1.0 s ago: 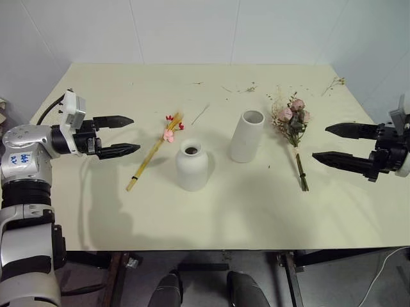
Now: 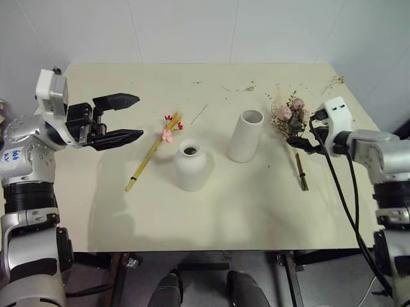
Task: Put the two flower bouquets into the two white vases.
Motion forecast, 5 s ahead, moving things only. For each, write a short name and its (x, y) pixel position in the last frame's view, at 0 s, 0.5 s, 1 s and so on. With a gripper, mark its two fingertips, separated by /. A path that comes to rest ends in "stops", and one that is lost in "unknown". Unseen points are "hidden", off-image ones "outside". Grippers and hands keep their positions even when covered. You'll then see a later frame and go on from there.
pink rose bouquet: (293, 134) (290, 133) (287, 132) (287, 63) (265, 32) (253, 32) (249, 45) (245, 58) (246, 65) (248, 72) (253, 72)
left gripper: (140, 99)/(143, 132) (138, 100)/(143, 135) (135, 98)/(141, 134) (142, 97)/(146, 131) (147, 99)/(150, 132) (147, 100)/(149, 133) (139, 99)/(144, 131) (131, 98)/(138, 129) (132, 97)/(141, 126) (135, 93)/(146, 121) (135, 125)/(156, 134)
right gripper: (304, 131)/(286, 140) (297, 138)/(285, 143) (292, 145)/(287, 146) (282, 90)/(277, 91) (259, 57)/(253, 58) (246, 57)/(240, 58) (243, 71)/(237, 72) (241, 85)/(234, 86) (252, 97)/(240, 106) (270, 112)/(249, 134) (276, 133)/(265, 162)

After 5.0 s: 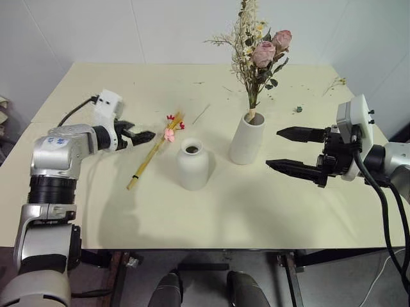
yellow wheat bouquet with red and pink flowers: (156, 148) (155, 148) (156, 148) (155, 132) (157, 60) (161, 29) (183, 58) (192, 77) (197, 88) (203, 100) (208, 104)
left gripper: (135, 125)/(156, 134) (152, 150)/(165, 154) (149, 151)/(156, 153) (150, 140)/(153, 140) (154, 81)/(156, 82) (164, 42)/(168, 43) (185, 77)/(189, 79) (186, 95)/(190, 98) (161, 99)/(168, 111) (136, 103)/(147, 124) (124, 115)/(135, 139)
right gripper: (276, 133)/(265, 162) (280, 130)/(267, 157) (279, 132)/(266, 159) (281, 135)/(266, 161) (280, 133)/(265, 159) (275, 133)/(261, 158) (275, 135)/(260, 160) (277, 136)/(261, 162) (285, 138)/(269, 163) (294, 139)/(277, 164) (304, 143)/(286, 166)

